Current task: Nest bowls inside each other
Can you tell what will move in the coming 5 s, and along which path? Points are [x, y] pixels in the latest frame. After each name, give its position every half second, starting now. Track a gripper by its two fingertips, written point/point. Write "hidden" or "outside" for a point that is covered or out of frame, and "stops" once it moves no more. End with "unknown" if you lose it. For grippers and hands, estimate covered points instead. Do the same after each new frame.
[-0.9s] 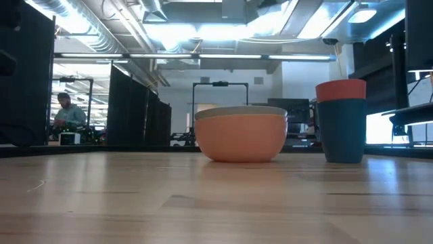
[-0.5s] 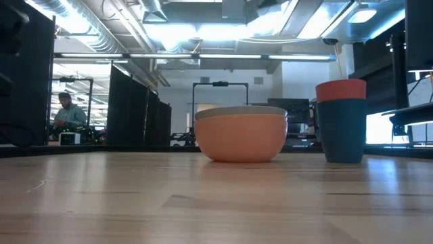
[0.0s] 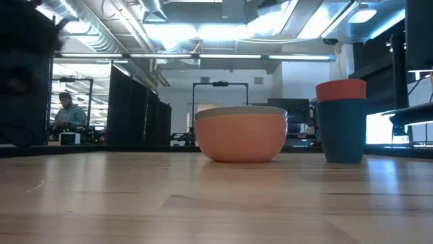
pink bowl: hidden hidden [225, 76] [236, 119] [233, 127] stops
robot's left gripper: outside [138, 46]/[138, 46] [229, 92]/[229, 92] [222, 124]/[222, 124] [220, 122]/[221, 117] [216, 73]/[216, 65] outside outside outside outside [105, 31]/[105, 31]
robot's right gripper: outside outside outside/[421, 8] outside/[427, 10] outside outside/[428, 10] outside outside outside outside [335, 13]/[335, 13]

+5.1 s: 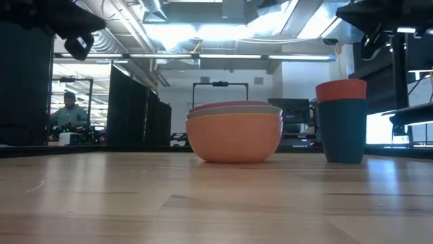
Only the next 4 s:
robot's left gripper: [105, 25]/[105, 25] [95, 31]/[95, 31] [97, 32]/[97, 32] [105, 44]/[105, 44] [103, 52]/[103, 52] [107, 55]/[107, 55] stops
robot's right gripper: [335, 12]/[335, 12] [340, 25]/[340, 25] [344, 52]/[344, 52] stops

